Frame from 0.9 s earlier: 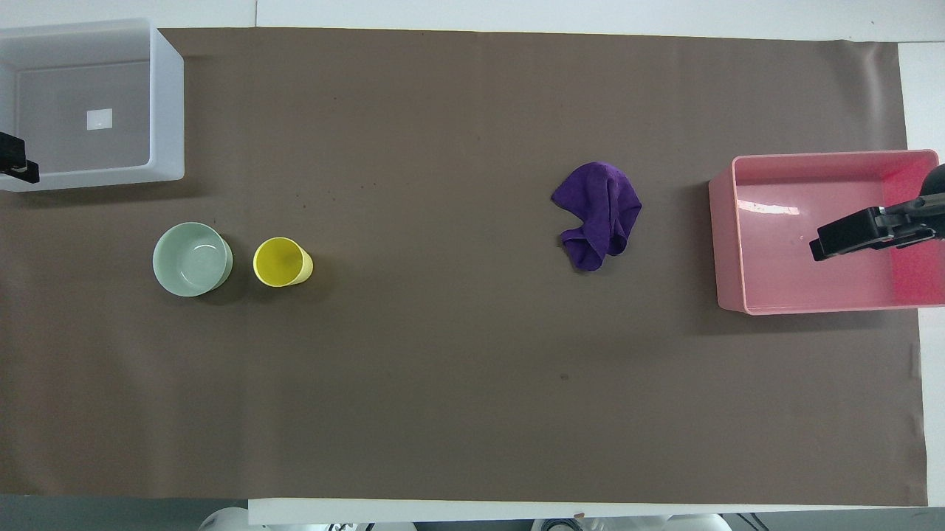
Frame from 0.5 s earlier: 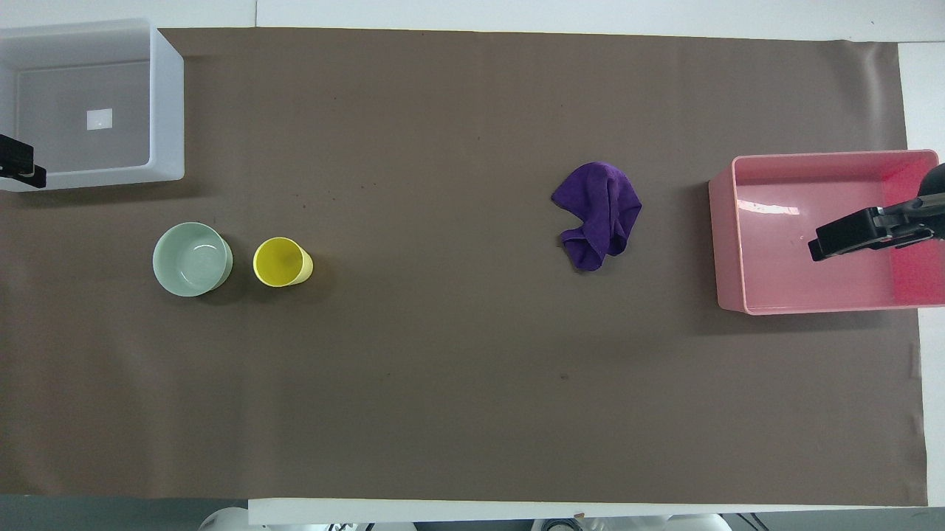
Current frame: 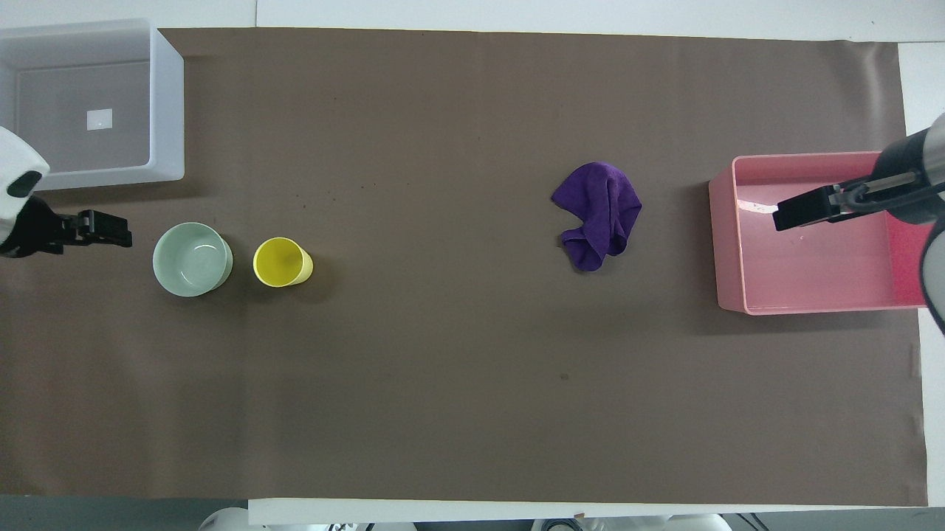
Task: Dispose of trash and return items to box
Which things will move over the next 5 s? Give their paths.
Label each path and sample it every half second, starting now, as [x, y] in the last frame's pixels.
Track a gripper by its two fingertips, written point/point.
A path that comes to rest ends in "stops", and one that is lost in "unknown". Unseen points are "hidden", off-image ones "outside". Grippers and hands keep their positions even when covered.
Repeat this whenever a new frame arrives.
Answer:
pale green bowl: [192, 258] [192, 258] [194, 257] [112, 168] [93, 104] [109, 109] stops
yellow cup: [282, 263] [282, 263] [282, 263] [282, 263] [282, 263] [282, 263] [282, 263] [282, 263] [282, 263] [257, 235] [147, 151]
purple cloth: [596, 212] [596, 212] [596, 212] [595, 214] [611, 201] [720, 183] [842, 210] [806, 229] [785, 239] stops
robot's left gripper: [124, 239]/[60, 246] [180, 261]/[135, 266] [164, 261]/[162, 261] [61, 173]/[59, 173] [58, 119]/[57, 120] [78, 108]/[49, 121] [143, 177]/[79, 197] [259, 256]/[206, 270] [264, 260]/[232, 270] [241, 246]/[239, 247] [29, 131]/[27, 133]
robot's right gripper: [854, 206]/[780, 220] [702, 184]/[642, 196] [626, 200]/[577, 209] [610, 213]/[590, 216] [621, 203]/[615, 203] [737, 185]/[730, 185] [858, 209]/[851, 210] [822, 229]/[816, 230] [818, 231]/[790, 234] [836, 211]/[781, 222] [851, 195]/[785, 207]

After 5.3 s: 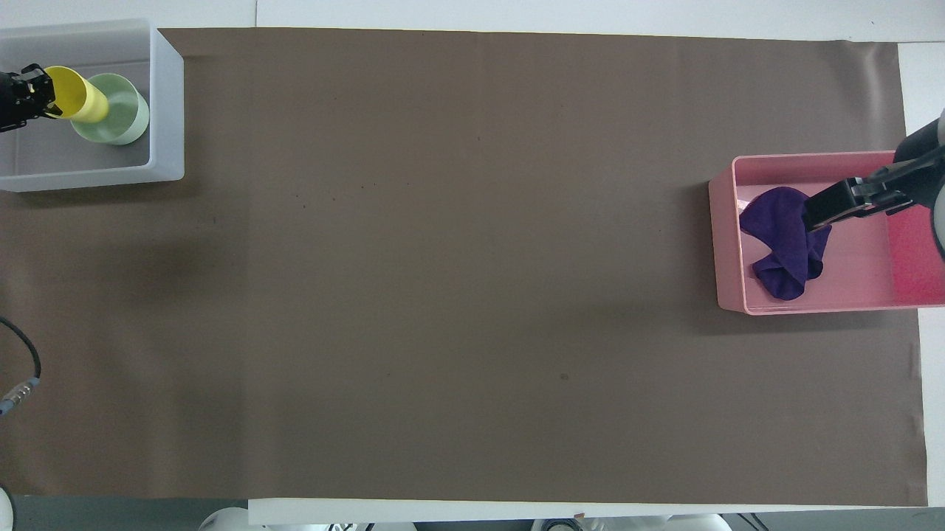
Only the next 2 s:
robot's left gripper: [50, 109]/[48, 111] [70, 95]/[46, 111] [76, 172]/[9, 189] [69, 208]/outside [58, 168]/outside
robot's right gripper: [882, 206]/[808, 221] [910, 235]/[831, 251] stops

